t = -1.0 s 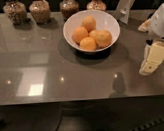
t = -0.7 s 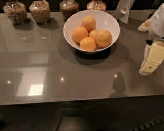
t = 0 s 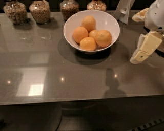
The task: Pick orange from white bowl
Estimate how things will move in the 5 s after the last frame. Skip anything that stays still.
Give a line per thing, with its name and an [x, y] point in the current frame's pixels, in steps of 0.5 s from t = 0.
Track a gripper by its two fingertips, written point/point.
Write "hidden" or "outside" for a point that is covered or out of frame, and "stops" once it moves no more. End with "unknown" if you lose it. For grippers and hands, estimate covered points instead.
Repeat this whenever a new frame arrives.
robot gripper: [133, 62]/[133, 18] [121, 53]/[126, 12] [109, 44]/[118, 5] [101, 38]/[113, 3] [100, 37]/[112, 9] [99, 37]/[111, 15] [99, 38]/[109, 24] [97, 42]/[107, 28] [97, 44]/[106, 31] [98, 46]/[105, 33] [99, 46]/[105, 33]

